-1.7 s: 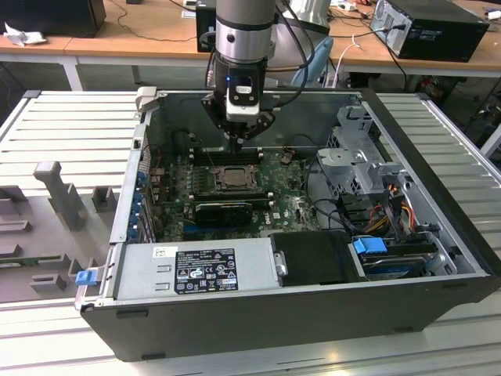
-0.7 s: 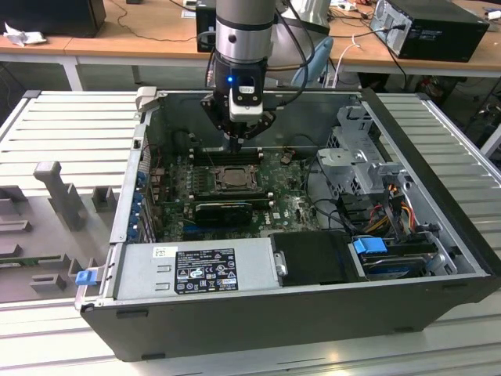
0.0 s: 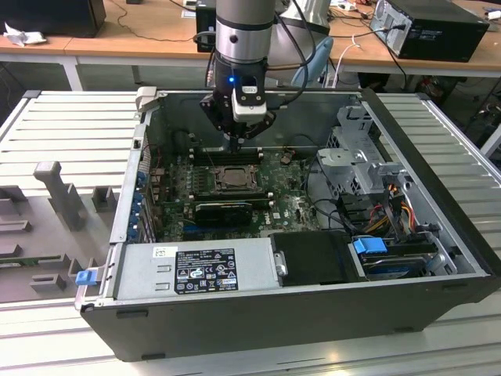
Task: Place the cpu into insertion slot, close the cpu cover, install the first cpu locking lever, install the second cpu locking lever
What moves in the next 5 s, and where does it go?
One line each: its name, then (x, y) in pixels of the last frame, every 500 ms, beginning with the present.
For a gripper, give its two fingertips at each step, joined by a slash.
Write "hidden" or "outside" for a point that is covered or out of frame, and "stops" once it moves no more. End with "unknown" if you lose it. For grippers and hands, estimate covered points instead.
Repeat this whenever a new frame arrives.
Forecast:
gripper: (235, 154)/(235, 154) (235, 154)/(235, 154) (235, 154)/(235, 154) (235, 154)/(235, 154) (235, 154)/(235, 154) (235, 154)/(235, 154) (235, 154)/(235, 154) (235, 155)/(235, 154) (235, 154)/(234, 154) (236, 151)/(236, 151) (223, 153)/(223, 153)

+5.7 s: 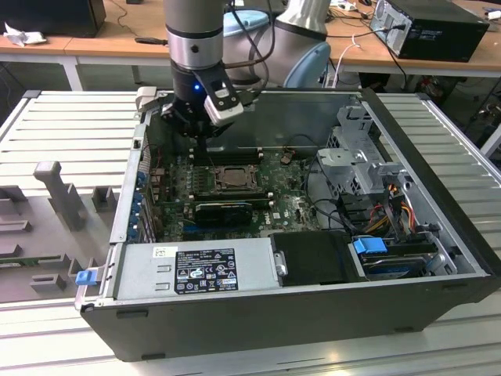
metal CPU locking lever: (208, 156) (208, 156) (209, 155) (211, 154) (217, 156) (223, 158) (229, 159) (231, 160) (231, 160) stops
gripper: (202, 155)/(202, 155) (195, 153)/(195, 153) (196, 151)/(195, 151) (204, 150)/(203, 150) (217, 151)/(217, 151) (223, 148)/(223, 148) (224, 150)/(224, 150) (234, 155)/(234, 155) (237, 156)/(236, 156) (238, 158)/(238, 158) (239, 161)/(239, 161)

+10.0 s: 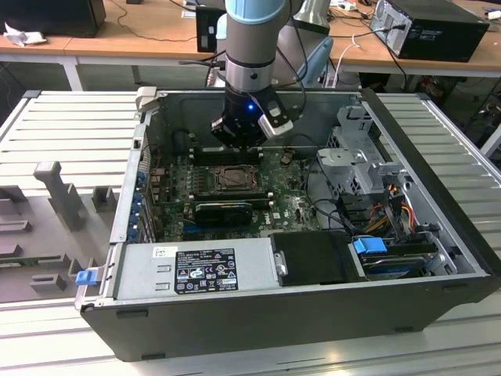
gripper: (242, 162)/(242, 162) (242, 162)/(242, 162) (242, 164)/(242, 164) (242, 163)/(242, 163) (243, 162)/(242, 162) (243, 160)/(243, 160) (243, 159)/(243, 159) (244, 162)/(244, 162) (245, 168)/(244, 168) (245, 171)/(245, 171) (245, 172)/(245, 172)

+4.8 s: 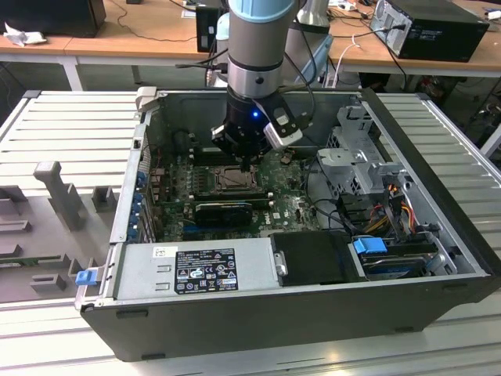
gripper: (245, 171)/(245, 171) (245, 173)/(245, 173) (245, 173)/(245, 173) (245, 174)/(245, 174) (244, 177)/(244, 177) (244, 176)/(243, 176) (244, 178)/(244, 178) (244, 180)/(244, 180) (243, 184)/(243, 184) (229, 186)/(229, 186) (227, 190)/(226, 190)

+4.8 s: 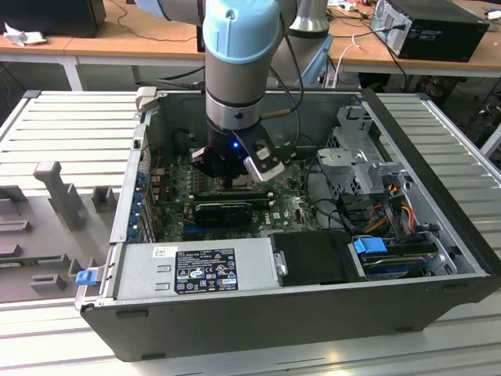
gripper: (228, 188)/(228, 188) (224, 191)/(223, 191) (220, 192)/(220, 192) (218, 192)/(217, 192) (217, 193)/(217, 193) (217, 193)/(216, 193) (216, 191)/(216, 191) (215, 190)/(215, 190) (215, 181)/(214, 181) (221, 176)/(220, 176) (228, 172)/(227, 172)

